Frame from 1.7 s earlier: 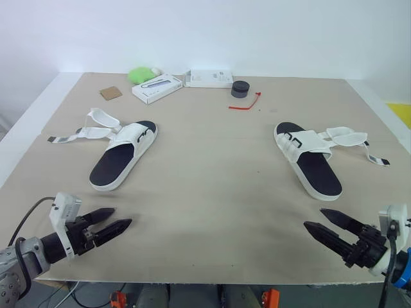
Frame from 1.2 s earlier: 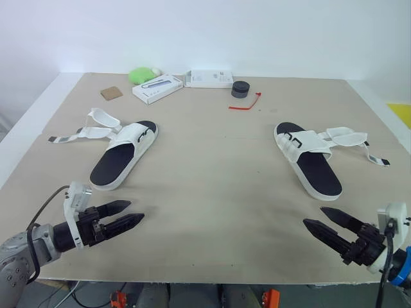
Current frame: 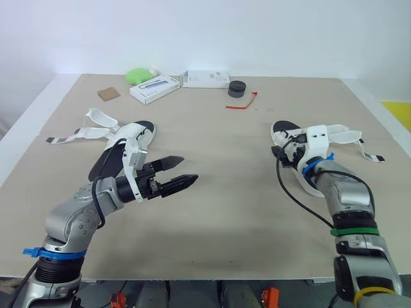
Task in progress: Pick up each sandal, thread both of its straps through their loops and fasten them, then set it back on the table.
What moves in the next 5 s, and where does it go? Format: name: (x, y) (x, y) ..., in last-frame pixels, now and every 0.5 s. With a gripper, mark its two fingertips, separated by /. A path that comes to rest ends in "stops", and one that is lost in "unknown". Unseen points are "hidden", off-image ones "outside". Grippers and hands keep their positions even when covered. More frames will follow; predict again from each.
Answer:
white sandal with black insole: (307, 155) (279, 161) (252, 167) (227, 187) (221, 190) (217, 188) (214, 184) stops
left gripper: (184, 158)/(198, 176) (178, 161)/(189, 184) (171, 163)/(179, 191) (172, 180)/(175, 208) (175, 189)/(175, 200) (177, 189)/(175, 193) (180, 188)/(178, 192) (184, 187)/(181, 191) (185, 183)/(183, 188) (188, 184)/(185, 189) (187, 188)/(184, 193)
right gripper: (272, 149)/(286, 142) (252, 159)/(261, 153) (232, 169)/(236, 163) (212, 203)/(214, 194) (207, 208)/(209, 199) (205, 207)/(206, 198) (202, 203)/(203, 194) stops

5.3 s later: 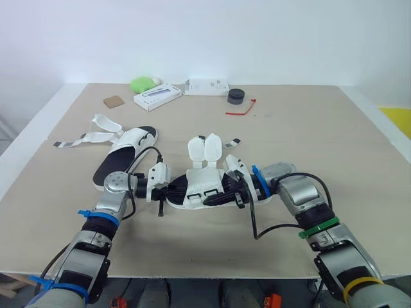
left gripper: (187, 189)/(184, 194) (186, 190)/(184, 195) (185, 193)/(182, 198) (184, 195)/(182, 199) stops
right gripper: (203, 203)/(204, 195) (202, 204)/(203, 194) (218, 194)/(219, 181) (215, 179)/(217, 169) (198, 163)/(199, 159) (184, 133)/(186, 132) (183, 126)/(185, 124) (194, 164)/(198, 148) (180, 175)/(185, 144) (177, 169)/(176, 141) (182, 175)/(182, 161)

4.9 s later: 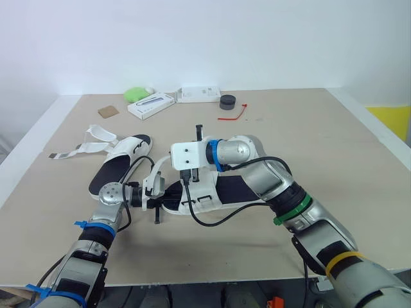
right gripper: (181, 171)/(181, 158) (186, 188)/(186, 172) (191, 205)/(190, 185) (236, 214)/(232, 195) (215, 228)/(220, 216) (200, 230)/(207, 219) (193, 228)/(198, 220) (188, 215)/(192, 211) (189, 187)/(192, 185) (192, 165)/(194, 163) (199, 171)/(201, 169)

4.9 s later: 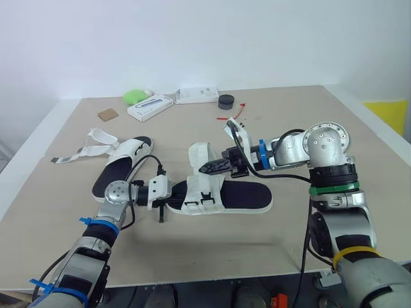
right gripper: (198, 171)/(200, 169) (200, 173)/(202, 171) (197, 175)/(199, 173) (199, 179)/(201, 177) (208, 184)/(210, 182) (202, 189)/(204, 187) (200, 191)/(202, 189) (198, 186)/(200, 184) (199, 184)/(201, 183) (200, 184)/(202, 182) (201, 187)/(203, 185)

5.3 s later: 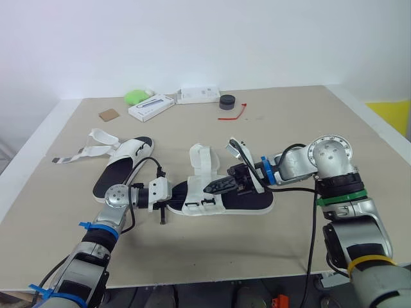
white sandal with black insole: (218, 192) (218, 193) (219, 193) (220, 194) (220, 194) (221, 195) (222, 195) stops
right gripper: (203, 191)/(205, 189) (199, 188)/(201, 186) (199, 185)/(201, 183) (201, 181)/(203, 179) (202, 180)/(204, 178) (202, 185)/(204, 183) (204, 189)/(206, 187) (209, 195)/(211, 193) (215, 201)/(217, 199) (211, 204)/(213, 202) (205, 206)/(206, 204)

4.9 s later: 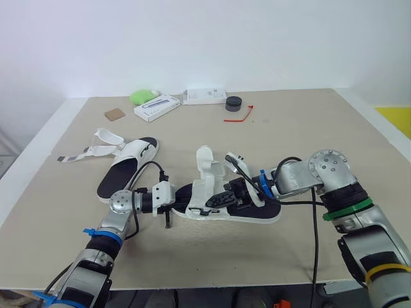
right gripper: (205, 205)/(207, 203) (203, 204)/(205, 202) (203, 187)/(205, 185) (206, 189)/(208, 187) (208, 192)/(210, 190) (207, 201)/(209, 199) (208, 216)/(212, 209) (216, 233)/(222, 220) (211, 230)/(220, 217) (213, 225)/(222, 214) (206, 224)/(210, 219)

